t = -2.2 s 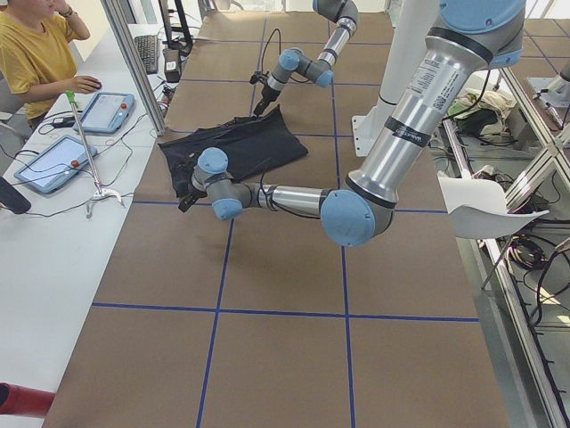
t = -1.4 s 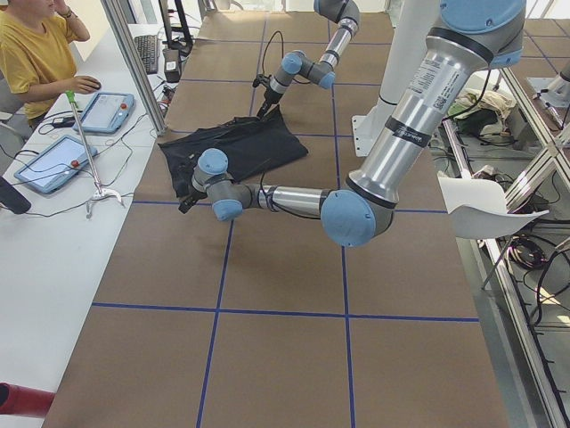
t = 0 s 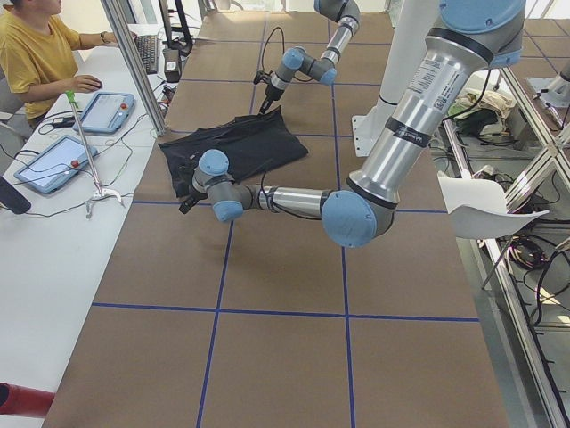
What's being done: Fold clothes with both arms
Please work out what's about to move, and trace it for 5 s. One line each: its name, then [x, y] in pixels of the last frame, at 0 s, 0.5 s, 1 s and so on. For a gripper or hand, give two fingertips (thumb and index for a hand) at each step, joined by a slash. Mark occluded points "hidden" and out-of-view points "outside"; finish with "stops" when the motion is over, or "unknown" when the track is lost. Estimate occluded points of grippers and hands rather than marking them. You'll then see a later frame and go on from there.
black garment: [234, 149] [243, 146] [253, 144] [257, 143] [257, 143] [257, 143] [257, 143] [259, 139] stops
robot's right gripper: [259, 118]/[260, 118] [277, 112]/[277, 112] [292, 110]/[292, 109] [286, 110]/[288, 103] [281, 120]/[284, 109] [279, 123]/[281, 118] [280, 119]/[280, 119] [283, 107]/[283, 107] [282, 104]/[282, 104] [284, 106]/[285, 98] [299, 113]/[302, 102]

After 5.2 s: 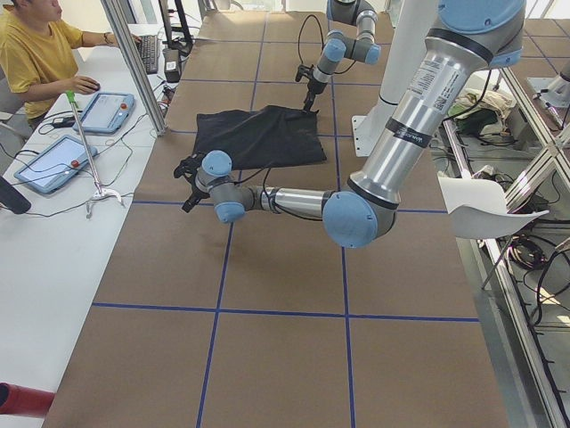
hand on the right: [134, 40]/[142, 41] [134, 40]/[142, 41] [134, 40]/[142, 41] [134, 40]/[142, 41] [134, 40]/[142, 41] [134, 40]/[142, 41] [134, 40]/[142, 41] [132, 42]/[141, 43] [128, 46]/[135, 50] [124, 51]/[130, 56] [123, 56]/[129, 61]
robot's left gripper: [188, 208]/[204, 192] [189, 209]/[204, 192] [189, 208]/[204, 192] [189, 207]/[204, 190] [189, 204]/[204, 187] [208, 186]/[220, 167] [269, 162]/[274, 141] [306, 157]/[305, 137] [320, 158]/[316, 142] [327, 156]/[323, 143] [325, 155]/[321, 146]
robot's right gripper: [303, 115]/[306, 104] [306, 114]/[306, 111] [304, 111]/[304, 111] [306, 102]/[306, 102] [306, 102]/[306, 101] [295, 98]/[296, 89] [296, 95]/[297, 86] [295, 89]/[295, 81] stops

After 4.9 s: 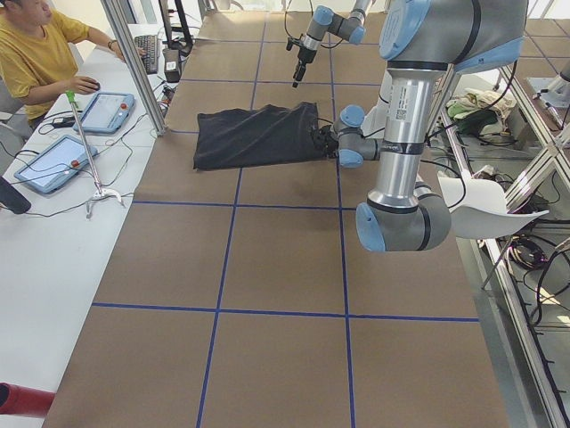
hand on the left: [91, 79]/[100, 85] [91, 79]/[100, 85] [91, 79]/[100, 85] [91, 79]/[100, 85] [91, 79]/[100, 85] [91, 79]/[100, 85] [91, 79]/[100, 85] [91, 79]/[100, 85] [88, 76]/[97, 81] [68, 58]/[71, 57] [49, 39]/[46, 33]
hand on the right: [121, 55]/[126, 62] [132, 58]/[142, 58] [136, 55]/[148, 53] [135, 48]/[146, 47] [134, 41]/[144, 41] stops
robot's left gripper: [325, 155]/[322, 145] [324, 156]/[321, 147] [324, 155]/[322, 149] [322, 149]/[322, 149] [323, 146]/[323, 146] stops
robot's right gripper: [294, 88]/[295, 80] [294, 88]/[295, 80] [294, 88]/[295, 80] [294, 89]/[295, 81] [295, 101]/[301, 95] [299, 109]/[307, 104] [298, 116]/[307, 111] [299, 118]/[308, 113] [300, 119]/[306, 115] [300, 118]/[302, 117] [298, 112]/[298, 112]

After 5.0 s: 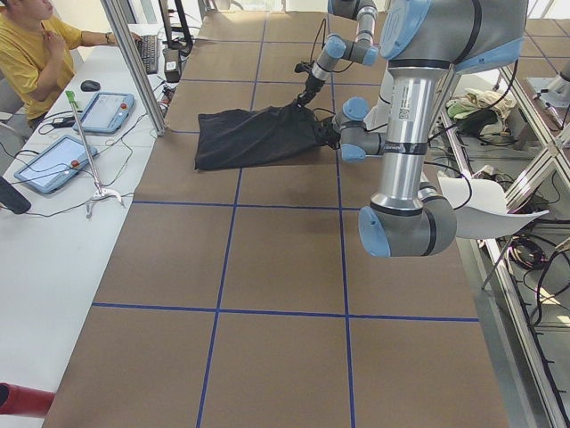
black garment: [260, 135] [267, 132] [273, 130] [280, 128] [272, 128] [267, 130] [265, 131] stops
hand on the left: [47, 37]/[45, 31] [46, 28]/[45, 21] [45, 19]/[46, 12] [45, 11]/[47, 2] [47, 13]/[51, 4] [72, 52]/[79, 51] [88, 77]/[96, 82] [80, 68]/[87, 72] [66, 54]/[69, 53] [50, 40]/[49, 33] [65, 54]/[68, 51]
hand on the right: [134, 40]/[142, 40] [134, 40]/[142, 40] [134, 40]/[142, 40] [134, 40]/[142, 40] [134, 40]/[142, 40] [128, 40]/[135, 40] [124, 39]/[130, 40] stops
robot's left gripper: [325, 141]/[325, 141] [332, 128]/[332, 128] [338, 119]/[338, 119] [317, 118]/[317, 118] [287, 121]/[287, 121] [260, 125]/[260, 125] [249, 133]/[249, 133] [242, 142]/[242, 142] [235, 148]/[236, 144] [231, 147]/[237, 130] [232, 149]/[240, 131]
robot's right gripper: [299, 111]/[299, 111] [324, 100]/[324, 100] [330, 92]/[331, 92] [309, 88]/[310, 88] [292, 91]/[292, 91] [281, 90]/[282, 90] [266, 98]/[266, 98] [253, 104]/[254, 103] [241, 108]/[244, 107] [238, 98]/[247, 92] [258, 114]/[266, 105]

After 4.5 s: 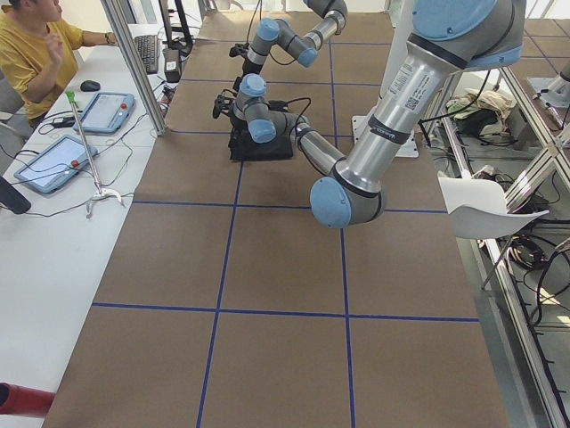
hand on the left: [49, 39]/[48, 32] [64, 53]/[67, 51] [80, 67]/[86, 69] [92, 78]/[101, 84] stops
robot's left gripper: [231, 147]/[236, 130] [232, 149]/[239, 131] [232, 148]/[240, 130] [232, 147]/[240, 129] [232, 145]/[240, 126] [234, 146]/[242, 128] [228, 159]/[242, 144] [214, 196]/[231, 179] [218, 248]/[238, 227] [243, 292]/[258, 265] [263, 301]/[276, 273]
robot's right gripper: [237, 98]/[246, 92] [258, 113]/[265, 105] [264, 119]/[266, 116] [246, 119]/[246, 119] [217, 109]/[217, 109] [220, 99]/[222, 97] [246, 62]/[249, 53] [270, 25]/[268, 15] [296, 9]/[292, 2] [307, 9]/[305, 2] [306, 8]/[303, 1]

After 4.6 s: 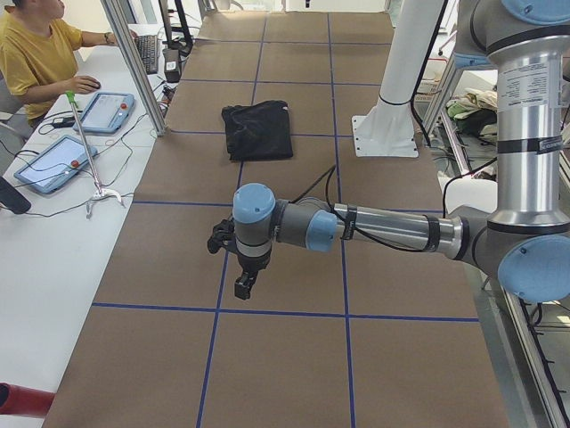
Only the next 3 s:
robot's left gripper: [248, 296]/[263, 269] [266, 301]/[279, 272] [268, 305]/[279, 275] stops

